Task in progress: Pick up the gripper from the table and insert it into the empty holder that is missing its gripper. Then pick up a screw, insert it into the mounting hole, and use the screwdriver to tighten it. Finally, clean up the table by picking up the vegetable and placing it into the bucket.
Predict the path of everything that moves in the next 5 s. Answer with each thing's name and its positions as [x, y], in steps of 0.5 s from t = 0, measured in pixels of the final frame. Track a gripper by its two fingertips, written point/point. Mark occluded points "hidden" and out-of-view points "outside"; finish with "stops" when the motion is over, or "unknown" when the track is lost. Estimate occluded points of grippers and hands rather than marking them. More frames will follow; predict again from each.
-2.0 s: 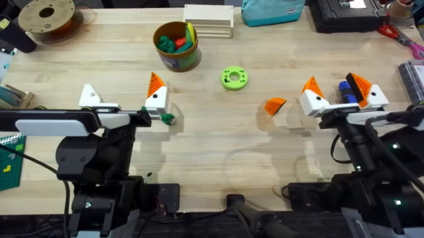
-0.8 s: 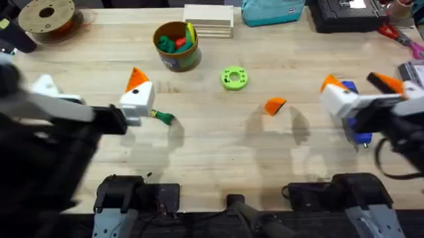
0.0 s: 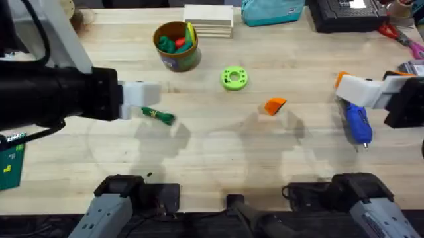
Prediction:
left gripper: [136, 89]/[159, 93] [143, 90]/[168, 93] [145, 80]/[179, 88] [148, 61]/[216, 94] [163, 77]/[222, 111] [176, 91]/[227, 125] [176, 90]/[227, 125] [175, 87]/[227, 124] [177, 88]/[229, 127] [179, 89]/[230, 129] [180, 91]/[230, 128]
right gripper: [341, 73]/[386, 73] [335, 90]/[377, 90] [329, 112]/[367, 112] [328, 114]/[366, 114] [328, 114]/[366, 114] [328, 114]/[366, 114] [330, 108]/[368, 109] [335, 84]/[371, 87] [323, 86]/[354, 88] [304, 93]/[330, 92] [268, 112]/[285, 103]

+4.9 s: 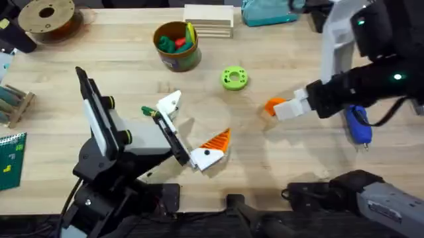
orange gripper finger piece: [275, 106] [275, 106] [275, 106] [266, 105] [225, 103] [200, 102] [193, 100] [186, 100] [180, 100] [176, 99] [175, 98]
left gripper: [180, 91]/[230, 128] [180, 91]/[230, 128] [180, 91]/[230, 128] [180, 91]/[230, 128] [180, 91]/[230, 128] [180, 91]/[230, 128] [179, 91]/[229, 127] [174, 89]/[226, 121] [172, 88]/[224, 118] [169, 88]/[222, 115] [167, 87]/[220, 114]
right gripper: [268, 112]/[286, 104] [265, 109]/[282, 100] [268, 110]/[279, 103] [262, 108]/[269, 103] [226, 103]/[232, 104] [203, 99]/[208, 104] [196, 97]/[201, 102] [188, 96]/[194, 102] [182, 96]/[187, 103] [177, 95]/[182, 103] [175, 95]/[181, 102]

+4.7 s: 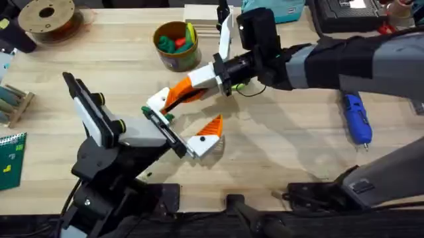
orange gripper finger piece: [175, 98] [175, 98] [174, 98] [182, 100] [188, 102] stops
left gripper: [168, 87]/[221, 114] [167, 87]/[220, 113] [167, 87]/[220, 113] [175, 90]/[226, 121] [192, 95]/[230, 128] [205, 97]/[230, 128] stops
right gripper: [176, 95]/[181, 102] [175, 95]/[180, 102] [174, 95]/[180, 101] [169, 96]/[182, 101] [176, 84]/[192, 91] [198, 77]/[212, 81] [213, 86]/[227, 80] [218, 84]/[229, 78] [223, 84]/[229, 77] stops

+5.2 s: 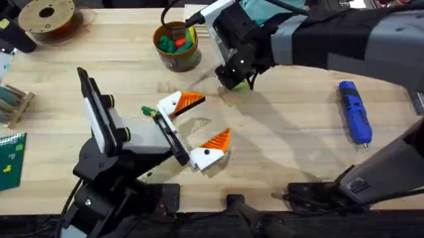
orange gripper finger piece: [188, 102] [188, 102] [188, 102] [188, 102] [188, 102] [188, 102] [188, 102] hidden hidden [195, 110] [200, 116]
small black screw: hidden hidden hidden hidden hidden hidden hidden hidden hidden [180, 111] [185, 119]
left gripper: [205, 97]/[230, 128] [205, 97]/[230, 128] [205, 97]/[230, 128] [205, 97]/[230, 128] [205, 97]/[230, 128] [205, 97]/[230, 128] [205, 97]/[230, 128] [205, 97]/[230, 128] [206, 99]/[228, 125] [211, 105]/[223, 119] [216, 111]/[217, 113]
right gripper: [224, 82]/[227, 79] [226, 79]/[229, 76] [215, 76]/[218, 73] [186, 84]/[189, 83] [171, 102]/[174, 100] [172, 103]/[175, 100] [172, 104]/[176, 101] [169, 117]/[174, 97] [214, 117]/[228, 94] [249, 130]/[264, 104] [268, 144]/[280, 118]

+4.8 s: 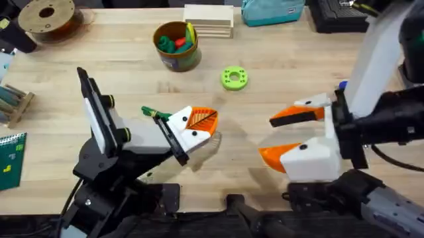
blue electric screwdriver: [356, 114] [356, 114] [356, 114] [356, 114] [356, 114] [356, 114] [358, 110] [363, 100] [348, 82] [305, 51] [263, 28]
right gripper: [259, 150]/[270, 122] [281, 135]/[297, 113] [304, 119]/[324, 105] [326, 104]/[351, 97] [331, 100]/[356, 96] [332, 100]/[355, 96] [337, 96]/[358, 93] [347, 86]/[367, 84] [338, 66]/[356, 65] [300, 31]/[314, 29] [260, 7]/[272, 2]

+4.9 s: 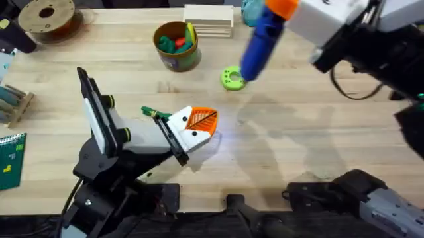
blue electric screwdriver: [270, 26] [231, 34] [193, 43] [181, 48] [180, 51] [179, 53] [179, 53] [179, 53] [178, 53] [177, 50] [180, 36]
right gripper: [269, 3]/[281, 0] [223, 21]/[237, 11] [177, 39]/[194, 21] [163, 46]/[180, 27] [162, 48]/[178, 30] [161, 50]/[177, 32] [161, 50]/[177, 32] [161, 50]/[177, 32] [160, 51]/[175, 33] [159, 47]/[175, 28] [163, 26]/[181, 9]

